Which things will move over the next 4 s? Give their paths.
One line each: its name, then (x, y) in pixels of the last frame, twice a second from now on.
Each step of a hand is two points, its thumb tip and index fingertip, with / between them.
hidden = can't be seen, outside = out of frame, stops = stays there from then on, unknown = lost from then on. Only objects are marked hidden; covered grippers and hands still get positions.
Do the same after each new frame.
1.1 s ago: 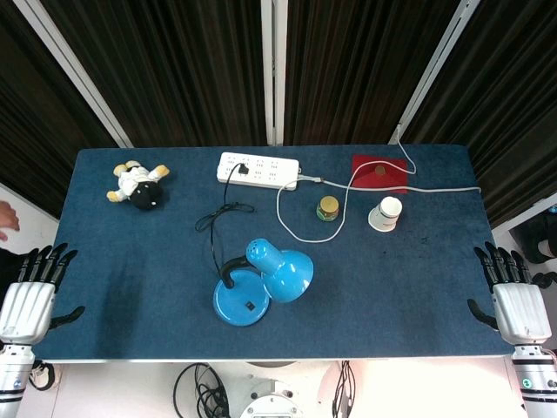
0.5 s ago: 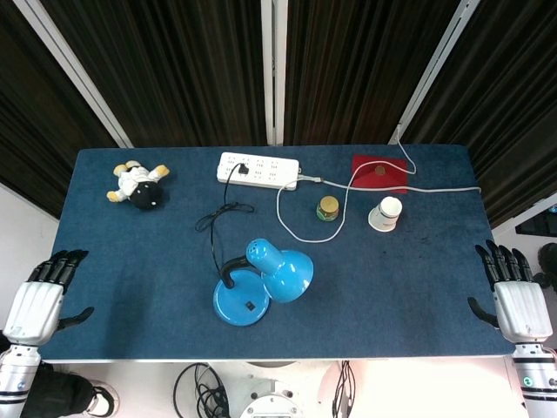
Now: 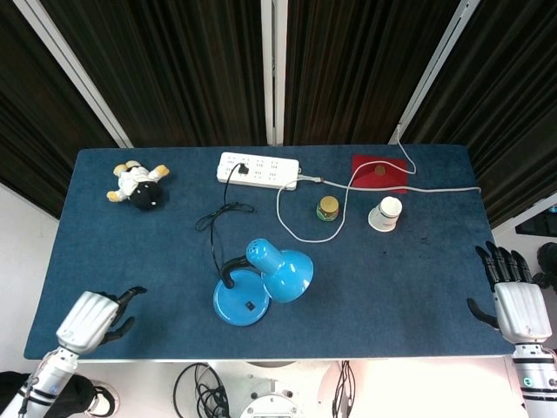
left robot hand: (133, 319)/(146, 290) (178, 330)/(202, 298) (204, 334)/(232, 304) (215, 332)/(244, 303) (222, 334)/(251, 305) (224, 336)/(253, 307) (225, 336)/(253, 308) (217, 336)/(243, 307) (184, 331)/(204, 303)
right robot hand: (468, 300)/(476, 247) (468, 297)/(478, 245) (470, 296)/(480, 244) (471, 295)/(483, 243) stops

